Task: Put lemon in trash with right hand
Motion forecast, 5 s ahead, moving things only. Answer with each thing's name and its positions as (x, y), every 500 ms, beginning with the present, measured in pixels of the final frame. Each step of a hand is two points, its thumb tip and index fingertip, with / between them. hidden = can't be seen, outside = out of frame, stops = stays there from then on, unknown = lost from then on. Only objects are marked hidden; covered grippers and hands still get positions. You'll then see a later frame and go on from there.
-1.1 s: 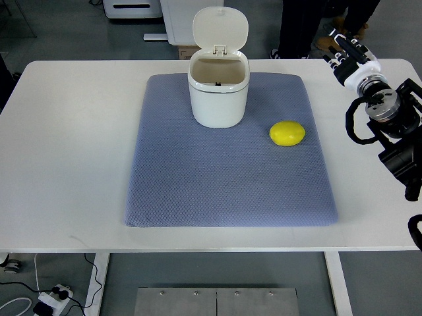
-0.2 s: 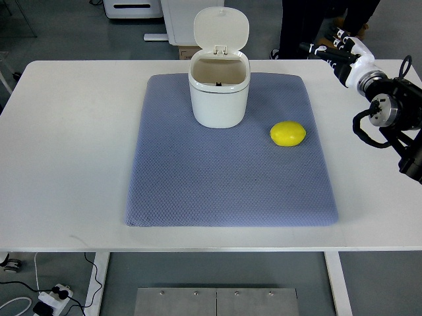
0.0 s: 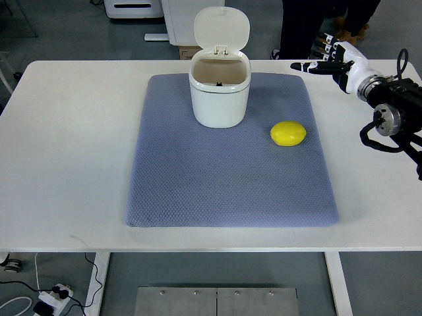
yellow lemon: (288, 134) (288, 134) (288, 134) (289, 134) (288, 134) (288, 134) (288, 134) (292, 133) (317, 128) (356, 82) (324, 64)
black and white five-fingered robot hand: (291, 66)/(318, 34) (308, 101)/(321, 56) (304, 132)/(306, 82) (286, 144)/(280, 90) (286, 153)/(272, 102) (290, 153)/(275, 111) (287, 150)/(274, 122) (290, 146)/(280, 122) (314, 141)/(305, 116) (351, 96)/(343, 69) (319, 78)/(312, 51)

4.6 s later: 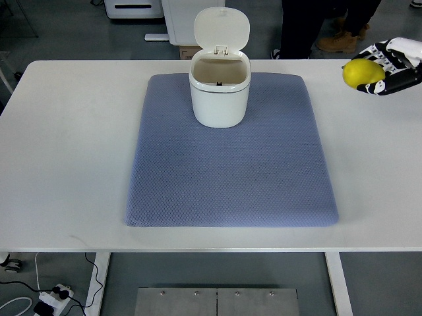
yellow lemon: (363, 74) (316, 62) (269, 50) (239, 55) (224, 57) hidden hidden hidden hidden hidden hidden
black and white five-fingered robot hand: (357, 88)/(350, 61) (311, 76)/(304, 49) (264, 63)/(258, 36) (235, 68)/(229, 42) (220, 69)/(216, 43) (221, 76)/(217, 36) (229, 85)/(225, 31) (264, 87)/(261, 30) (328, 63)/(346, 12) (334, 48)/(363, 38) (337, 52)/(364, 59)

